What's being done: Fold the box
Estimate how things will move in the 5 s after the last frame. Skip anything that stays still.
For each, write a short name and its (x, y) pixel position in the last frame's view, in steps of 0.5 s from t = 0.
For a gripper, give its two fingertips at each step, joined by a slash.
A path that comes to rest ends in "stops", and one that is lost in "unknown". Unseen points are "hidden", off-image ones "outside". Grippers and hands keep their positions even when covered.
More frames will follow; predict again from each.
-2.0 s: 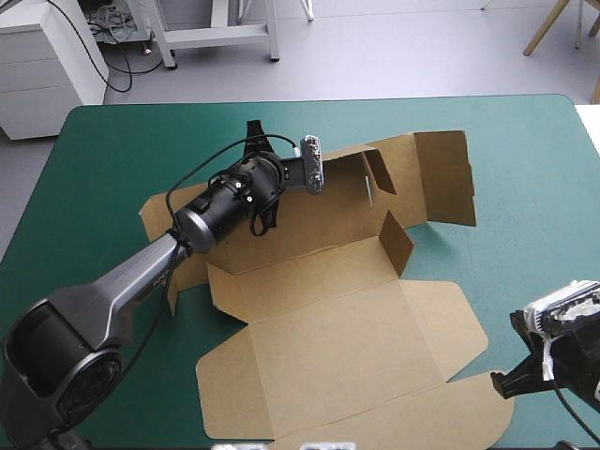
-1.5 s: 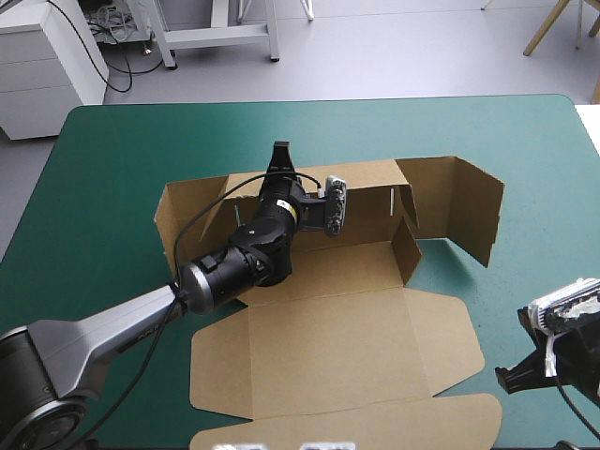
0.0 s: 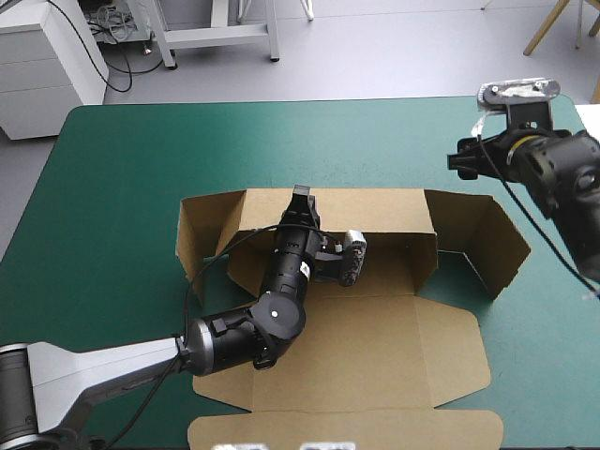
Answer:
brown cardboard box: (347, 314) (347, 314) (345, 314) (344, 314) (342, 314) (337, 312) (335, 312) (334, 312) (333, 312) (332, 314) (326, 318)
right gripper: (452, 164)/(465, 174) (462, 175)/(473, 182) (466, 193)/(476, 197) (467, 204)/(477, 210) (465, 210)/(475, 217) (458, 214)/(469, 221) (449, 235)/(461, 244) (428, 261)/(443, 271) (395, 271)/(415, 275) (392, 279)/(409, 259) (392, 282)/(411, 255)

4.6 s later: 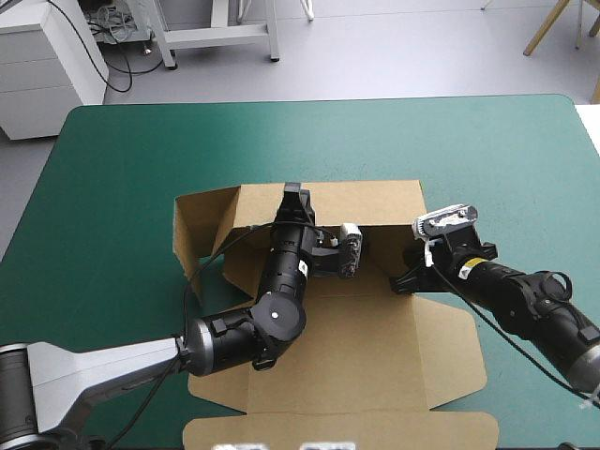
brown cardboard box: (332, 314) (327, 318) (344, 310) (349, 295) (349, 295) (349, 295) (348, 295) (345, 298) (343, 304) (343, 303) (343, 293)
left gripper: (293, 188)/(292, 206) (310, 183)/(303, 212) (323, 189)/(317, 221) (315, 190)/(312, 223) (290, 174)/(297, 225) (231, 175)/(198, 193) (145, 148)/(138, 153) (106, 175)/(100, 180) (96, 193)/(92, 199) stops
right gripper: (393, 281)/(410, 254) (392, 280)/(412, 254) (396, 252)/(420, 240) (394, 208)/(416, 204) (394, 204)/(416, 203) (394, 203)/(416, 202) (393, 203)/(416, 202) (394, 202)/(416, 203) (399, 205)/(420, 209) (400, 201)/(419, 207) (398, 181)/(420, 184)

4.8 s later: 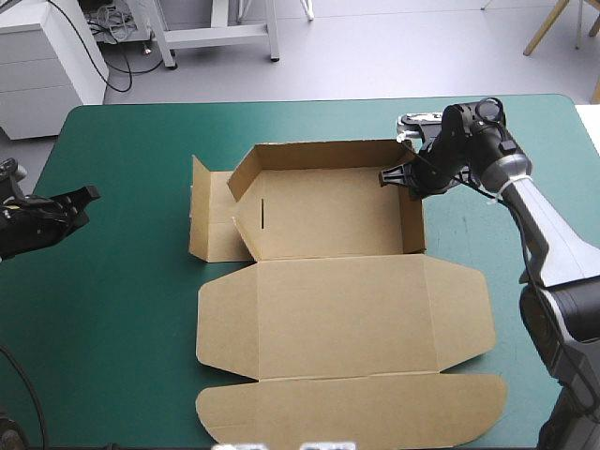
brown cardboard box: (343, 295) (343, 291) (343, 288) (343, 288) (343, 288) (344, 288) (347, 285) (349, 260) (340, 240) (324, 233) (321, 219)
left gripper: (97, 192)/(93, 198) (99, 193)/(94, 199) (99, 194)/(95, 200) (100, 194)/(95, 199) (101, 193)/(97, 199) (101, 193)/(97, 199) (101, 193)/(97, 199) (102, 197)/(97, 202) (101, 197)/(97, 202) (116, 192)/(113, 199) (173, 182)/(173, 189)
right gripper: (400, 188)/(417, 194) (394, 171)/(423, 169) (405, 152)/(439, 145) (418, 156)/(449, 149) (406, 182)/(436, 178) (404, 194)/(424, 192) (401, 197)/(414, 196) (405, 153)/(419, 152) (408, 131)/(424, 129) (405, 127)/(421, 125) (399, 117)/(416, 114)

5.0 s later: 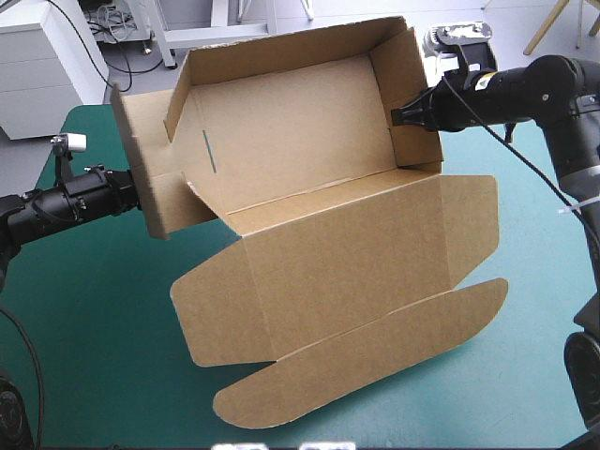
brown cardboard box: (321, 219) (352, 214) (349, 216) (333, 224) (331, 216) (330, 211) (330, 213) (329, 218) (341, 217) (340, 217) (332, 219)
left gripper: (173, 182)/(173, 188) (234, 154)/(237, 160) (246, 148)/(249, 156) (230, 150)/(243, 159) (220, 152)/(235, 154) (217, 152)/(233, 151) (223, 150)/(240, 152) (219, 149)/(245, 145) (205, 134)/(233, 133) (211, 136)/(235, 141) (225, 147)/(251, 150)
right gripper: (399, 117)/(416, 114) (404, 121)/(420, 118) (395, 128)/(413, 126) (368, 135)/(387, 130) (369, 130)/(388, 126) (373, 128)/(392, 124) (379, 132)/(398, 129) (379, 137)/(398, 133) (390, 131)/(409, 128) (392, 129)/(411, 126) (386, 130)/(405, 127)

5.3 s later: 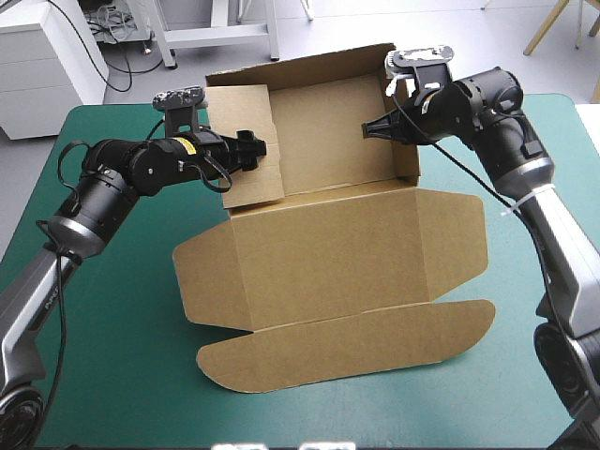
brown cardboard box: (332, 220) (331, 240) (330, 259) (329, 275) (330, 282) (330, 283) (330, 280) stops
left gripper: (232, 150)/(260, 149) (237, 162)/(260, 160) (243, 173)/(260, 172) (249, 184)/(261, 182) (254, 191)/(266, 189) (253, 193)/(278, 194) (251, 164)/(288, 166) (228, 89)/(262, 95) (155, 76)/(189, 111) (73, 153)/(95, 220) (97, 269)/(112, 334)
right gripper: (385, 131)/(404, 128) (388, 150)/(405, 148) (392, 168)/(406, 167) (394, 183)/(407, 183) (396, 192)/(410, 192) (387, 197)/(419, 195) (374, 182)/(429, 177) (392, 159)/(442, 154) (404, 172)/(452, 165) (384, 187)/(435, 182) (391, 196)/(441, 197)

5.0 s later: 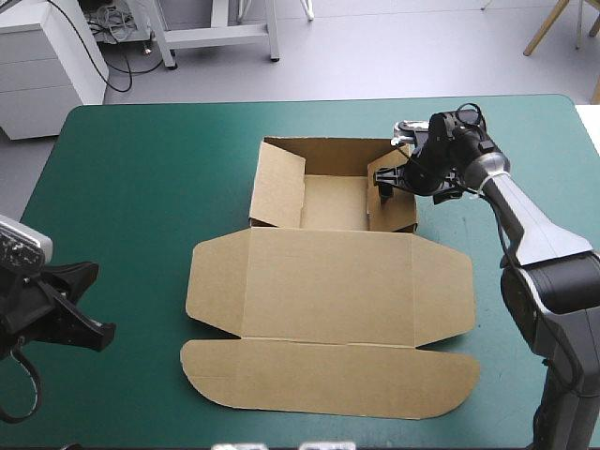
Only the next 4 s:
brown cardboard box: (330, 280) (399, 251) (468, 222) (526, 239) (538, 242) stops
left gripper: (97, 269)/(112, 334) (99, 269)/(115, 333) (101, 268)/(118, 333) (102, 271)/(118, 335) (102, 272)/(118, 336) (106, 269)/(121, 334) (106, 286)/(126, 349) (105, 304)/(132, 365) (95, 310)/(130, 366)
right gripper: (385, 198)/(437, 199) (469, 171)/(504, 173) (553, 144)/(572, 148) outside outside outside outside (479, 313)/(510, 260) (480, 350)/(512, 286)

